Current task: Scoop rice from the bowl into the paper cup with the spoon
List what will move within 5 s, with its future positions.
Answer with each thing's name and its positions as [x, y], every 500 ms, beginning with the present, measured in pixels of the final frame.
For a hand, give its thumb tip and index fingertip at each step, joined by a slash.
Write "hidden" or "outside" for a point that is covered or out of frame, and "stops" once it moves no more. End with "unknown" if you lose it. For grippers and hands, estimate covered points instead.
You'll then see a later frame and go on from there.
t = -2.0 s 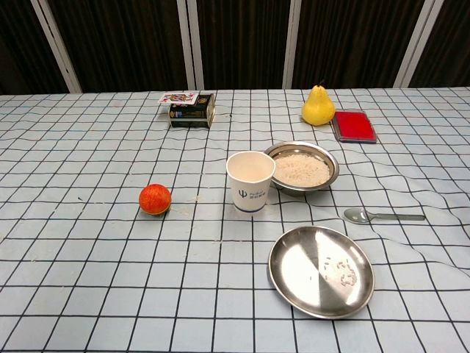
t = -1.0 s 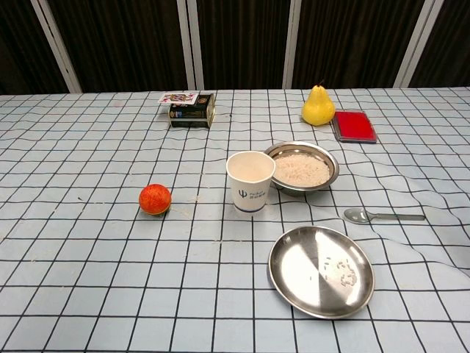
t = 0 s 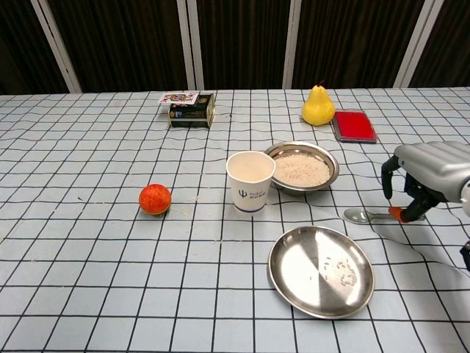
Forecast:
silver robot hand: [391, 211]/[388, 196] [402, 218]/[400, 206] [406, 222]/[404, 211] [409, 222]/[407, 212] [412, 221]/[411, 214] [413, 220]/[411, 212] [415, 221]/[412, 212] [418, 220]/[413, 211] [421, 221]/[417, 212] [419, 221]/[416, 213] [422, 220]/[422, 213]

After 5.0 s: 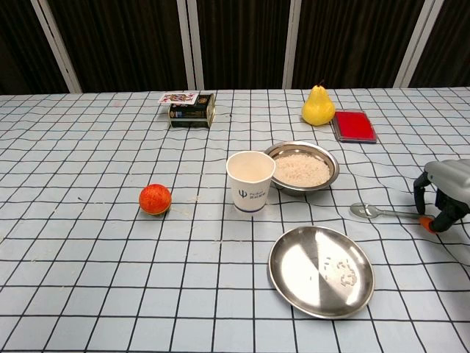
clear plastic spoon: [388, 213] [388, 207] [405, 173] [390, 146] [350, 126] [342, 144] [335, 147] [325, 152] [311, 163] [307, 169] [306, 170]
silver robot hand: [422, 220]/[422, 213] [423, 214]/[422, 206] [442, 177]/[441, 168] [430, 143]/[427, 135] [386, 119]/[384, 111] [372, 133]/[369, 125] [362, 135]/[359, 127] [350, 142]/[347, 134] [338, 156]/[333, 148] [337, 167]/[332, 158] [338, 169]/[333, 160]

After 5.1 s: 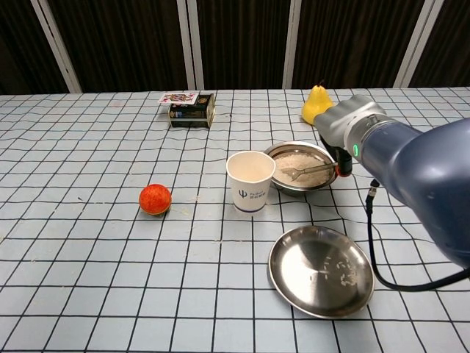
clear plastic spoon: [306, 170] [300, 171] [304, 165] [310, 159] [313, 154] [309, 149] [305, 145] [300, 141] [291, 144] [283, 156] [279, 158]
silver robot hand: [338, 169]/[333, 160] [333, 171]/[330, 162] [339, 163]/[336, 154] [347, 157]/[345, 149] [351, 153]/[349, 145] [348, 148]/[346, 140] [345, 144]/[343, 137] [341, 139]/[339, 132] [333, 141]/[332, 133] [324, 151]/[322, 143] [318, 154]/[316, 145]

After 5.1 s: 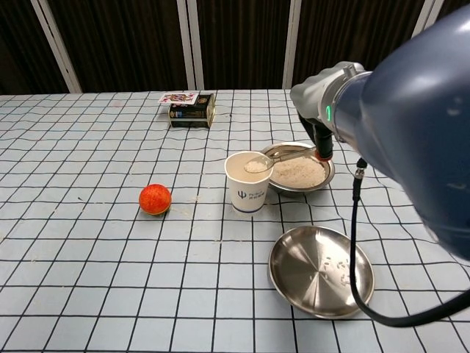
clear plastic spoon: [278, 159] [271, 159] [262, 159] [259, 154] [260, 151] [258, 148] [255, 143] [255, 141] [257, 138] [258, 136] [262, 149]
silver robot hand: [317, 154]/[314, 146] [309, 149]/[306, 141] [298, 146]/[294, 137] [294, 138]/[290, 130] [295, 132]/[289, 124] [293, 126]/[287, 118] [291, 120]/[285, 112] [290, 118]/[284, 109] [291, 115]/[286, 106] [292, 114]/[288, 105] [296, 128]/[291, 120]

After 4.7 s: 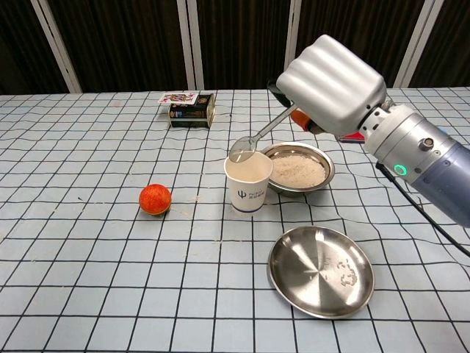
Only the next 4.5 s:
clear plastic spoon: [258, 136] [265, 157] [284, 149] [291, 137] [338, 147] [363, 195] [355, 225] [351, 244] [355, 259] [355, 259]
silver robot hand: [293, 115]/[289, 106] [297, 137]/[292, 129] [317, 135]/[312, 126] [326, 121]/[321, 112] [375, 132]/[370, 123] [404, 182]/[398, 173] [394, 214]/[389, 204] [390, 233]/[384, 223] [406, 235]/[375, 200] [432, 190]/[393, 141]

